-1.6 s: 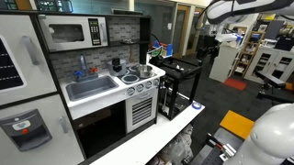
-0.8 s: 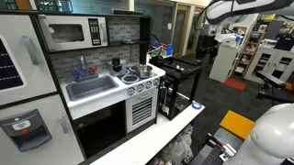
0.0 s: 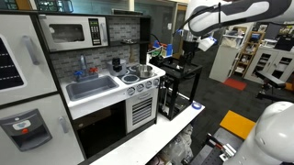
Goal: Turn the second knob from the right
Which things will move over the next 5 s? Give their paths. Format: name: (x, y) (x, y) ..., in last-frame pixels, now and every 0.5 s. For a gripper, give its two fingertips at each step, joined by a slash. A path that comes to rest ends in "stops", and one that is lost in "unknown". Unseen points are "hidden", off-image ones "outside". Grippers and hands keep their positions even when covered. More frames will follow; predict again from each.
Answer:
gripper: (188, 65)/(182, 71) (176, 72)/(172, 82) (166, 77)/(164, 89) (160, 77)/(158, 89) (158, 79)/(155, 91) (158, 79)/(154, 91) (158, 79)/(154, 90) (153, 81)/(150, 93) (148, 83)/(146, 96) stops

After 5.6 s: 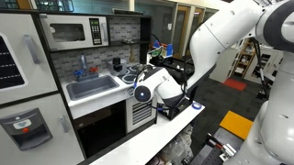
gripper: (151, 81)/(149, 93) (152, 81)/(149, 93) (150, 82)/(148, 94) (150, 82)/(148, 91) (149, 83)/(148, 89) (150, 84)/(148, 89) (150, 84)/(148, 89) (151, 84)/(147, 89) (151, 85)/(147, 88) (151, 85)/(147, 88) (157, 80)/(148, 83)

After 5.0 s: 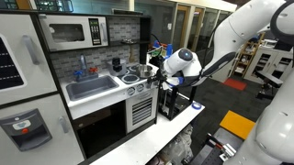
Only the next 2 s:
gripper: (157, 80)/(148, 83) (154, 94)/(145, 98) (151, 114)/(143, 120) (158, 116)/(151, 122) (159, 115)/(152, 121)

